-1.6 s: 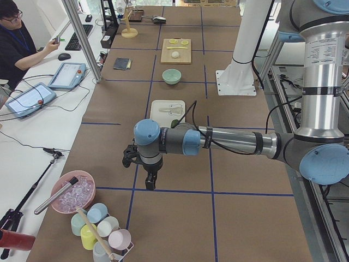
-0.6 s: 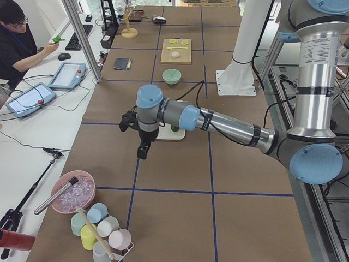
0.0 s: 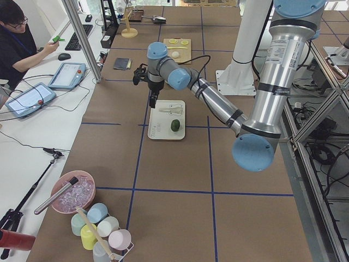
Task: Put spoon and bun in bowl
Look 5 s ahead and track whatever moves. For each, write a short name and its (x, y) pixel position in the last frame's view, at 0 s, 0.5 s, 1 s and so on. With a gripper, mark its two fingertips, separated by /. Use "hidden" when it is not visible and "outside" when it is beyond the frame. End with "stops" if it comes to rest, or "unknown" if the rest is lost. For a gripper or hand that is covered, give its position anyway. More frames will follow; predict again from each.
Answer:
white spoon: (170, 110) (170, 110) (170, 110) (170, 110) (170, 110) (170, 110) (170, 110) (170, 110) (169, 107) (166, 97) (163, 88)
robot's left gripper: (153, 109)/(157, 96) (163, 102)/(165, 91) (164, 109)/(165, 99) (167, 113)/(168, 104) (167, 113)/(169, 104) (168, 113)/(169, 106) (168, 114)/(169, 108) (168, 111)/(168, 109) (162, 104)/(162, 102) (158, 90)/(158, 88) (159, 84)/(159, 82)
robot's right gripper: (170, 2)/outside (169, 2)/outside (169, 7)/(170, 4) (171, 16)/(172, 12) (171, 20)/(173, 17) (171, 21)/(173, 18) (171, 21)/(173, 18) (171, 21)/(173, 18) (172, 29)/(174, 25) (176, 48)/(177, 42) (177, 56)/(177, 50)

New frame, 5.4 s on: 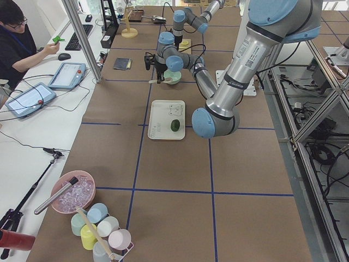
white spoon: (160, 81) (161, 80) (164, 78) (166, 75) (168, 73) (167, 75) stops
robot's left gripper: (159, 84)/(159, 82) (160, 83)/(159, 81) (163, 77)/(162, 76) (167, 74)/(166, 72) (167, 75)/(166, 74) (166, 77)/(165, 70) (160, 78)/(159, 68) (151, 83)/(152, 73) (143, 87)/(145, 77) (139, 88)/(142, 79) (139, 89)/(142, 79)
robot's right gripper: (176, 57)/(177, 51) (175, 56)/(176, 52) (173, 51)/(173, 50) (169, 42)/(169, 41) (168, 41)/(169, 40) (168, 41)/(168, 40) (170, 46)/(170, 45) (171, 58)/(171, 57) (170, 67)/(170, 66) (169, 71)/(169, 70) (168, 72)/(170, 67)

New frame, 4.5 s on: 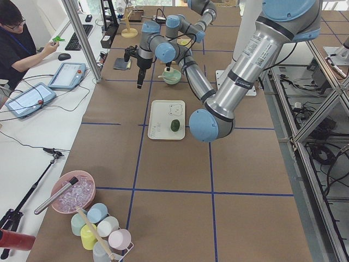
round white bun: (168, 70) (172, 74) (175, 78) stops
robot's left gripper: (139, 88)/(142, 79) (139, 89)/(142, 79) (140, 89)/(142, 79) (139, 89)/(142, 80) (135, 90)/(139, 81) (126, 107)/(133, 97) (126, 143)/(136, 129) (132, 159)/(141, 143) (141, 176)/(148, 158) (141, 190)/(147, 171) (141, 192)/(148, 173)
robot's right gripper: (169, 71)/(169, 70) (168, 72)/(170, 66) (168, 71)/(170, 66) (167, 68)/(170, 62) (166, 51)/(168, 44) (164, 29)/(164, 22) (167, 12)/(166, 6) (170, 3)/outside (172, 3)/outside stops

